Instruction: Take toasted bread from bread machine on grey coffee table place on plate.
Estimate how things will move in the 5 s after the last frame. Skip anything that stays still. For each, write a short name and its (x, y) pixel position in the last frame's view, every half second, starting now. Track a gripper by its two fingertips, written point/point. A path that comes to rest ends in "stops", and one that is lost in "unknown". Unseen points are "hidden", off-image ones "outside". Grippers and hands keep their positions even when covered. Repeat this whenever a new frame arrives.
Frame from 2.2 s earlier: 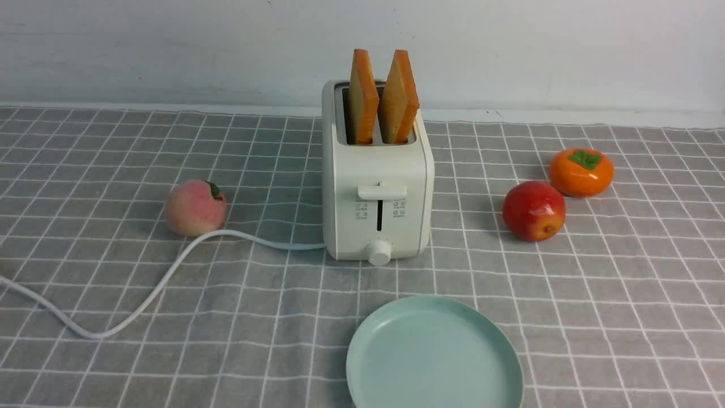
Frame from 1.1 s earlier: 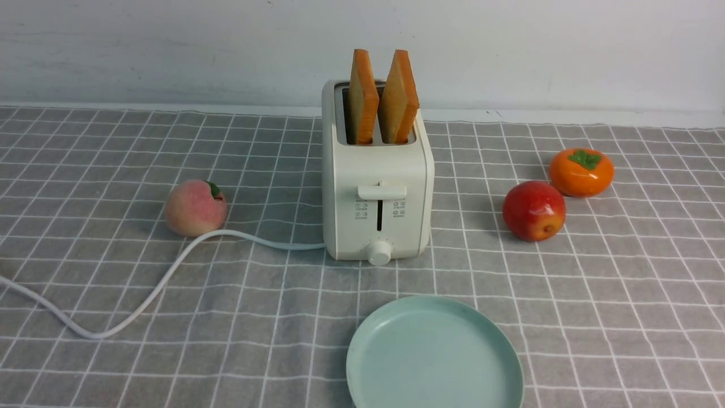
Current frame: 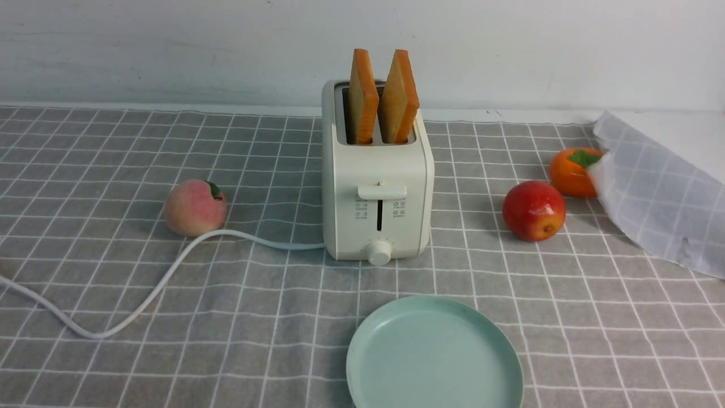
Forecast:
robot's left gripper: outside outside (36, 256)/(66, 243) (32, 351)/(66, 340) (47, 351)/(80, 339) (61, 357)/(92, 343) (61, 357)/(93, 344) (62, 352)/(93, 338) (66, 329)/(96, 316) (65, 339)/(96, 326) (69, 351)/(99, 337)
robot's right gripper: outside outside outside (582, 117)/(605, 128) (413, 32)/(438, 39) (400, 87)/(425, 98) (404, 78)/(406, 79) outside (388, 45)/(427, 37) (373, 94)/(406, 91) (388, 93)/(419, 91)

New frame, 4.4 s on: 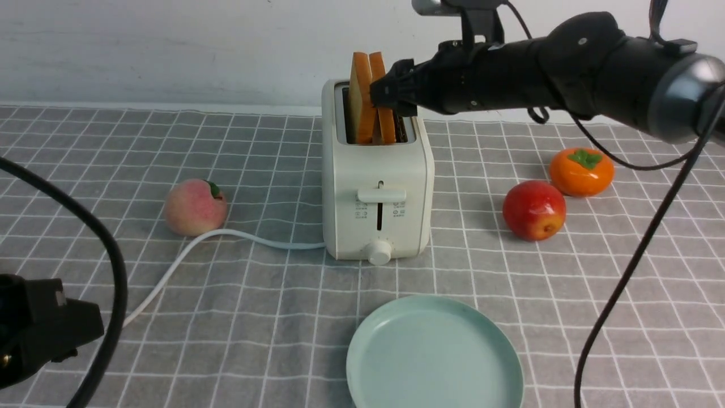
toasted bread slice: (383, 104) (390, 104) (398, 104) (396, 104) (394, 103) (395, 105) (394, 104) (455, 52) (532, 196) (413, 341) (444, 354)
robot's left gripper: (65, 337)/(96, 324) (68, 350)/(99, 336) (69, 352)/(99, 338) (69, 347)/(100, 333) (69, 347)/(100, 334) (70, 348)/(100, 334) (68, 359)/(99, 346) (68, 358)/(99, 344) (84, 273)/(111, 258) (138, 273)/(164, 258) (241, 120)/(287, 107)
robot's right gripper: (374, 93)/(409, 88) (382, 93)/(414, 91) (399, 88)/(430, 88) (403, 91)/(413, 91) (408, 79)/(409, 79) (389, 69)/(420, 70) (390, 106)/(407, 106) outside (545, 178)/(552, 180) (434, 302)/(446, 305) (447, 251)/(492, 263)

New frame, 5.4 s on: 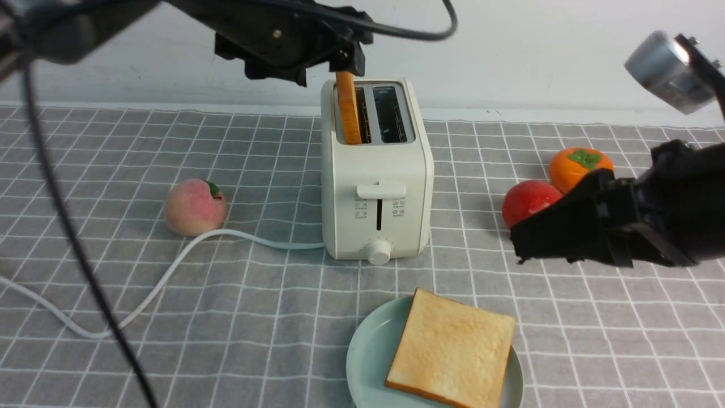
toasted bread slice: (348, 103) (350, 105) (307, 32) (476, 252) (467, 299) (456, 325) (444, 337) stops
robot's left gripper: (310, 74)/(363, 69) (333, 93)/(361, 91) outside (443, 208)/(448, 206) (437, 274)/(442, 272) (402, 310)/(429, 301) (289, 322)/(350, 333) outside outside outside outside
robot's right gripper: (515, 242)/(558, 242) (532, 307)/(576, 300) (530, 300)/(573, 290) (524, 281)/(569, 276) (524, 283)/(569, 278) (524, 286)/(569, 281) (607, 299)/(612, 299) outside outside outside outside

